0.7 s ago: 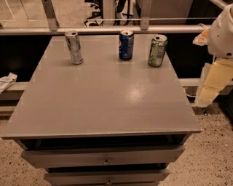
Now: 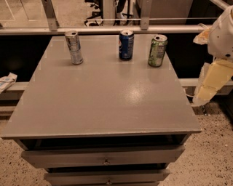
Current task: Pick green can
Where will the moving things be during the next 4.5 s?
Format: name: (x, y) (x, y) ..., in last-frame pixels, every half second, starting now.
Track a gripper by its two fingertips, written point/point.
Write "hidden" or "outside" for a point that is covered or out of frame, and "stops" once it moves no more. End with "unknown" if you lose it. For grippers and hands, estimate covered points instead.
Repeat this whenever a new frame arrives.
green soda can: (158, 51) (158, 51) (158, 51) (158, 51) (158, 51) (158, 51) (158, 51) (161, 46) (168, 39) (173, 34)
robot gripper: (197, 103)/(194, 41) (189, 90)/(197, 34) (179, 78)/(194, 32) (168, 69)/(187, 34) (159, 64)/(178, 36) (154, 60)/(173, 36) (152, 58)/(169, 38) (158, 51)/(166, 39) (165, 44)/(170, 35) (171, 39)/(176, 29)

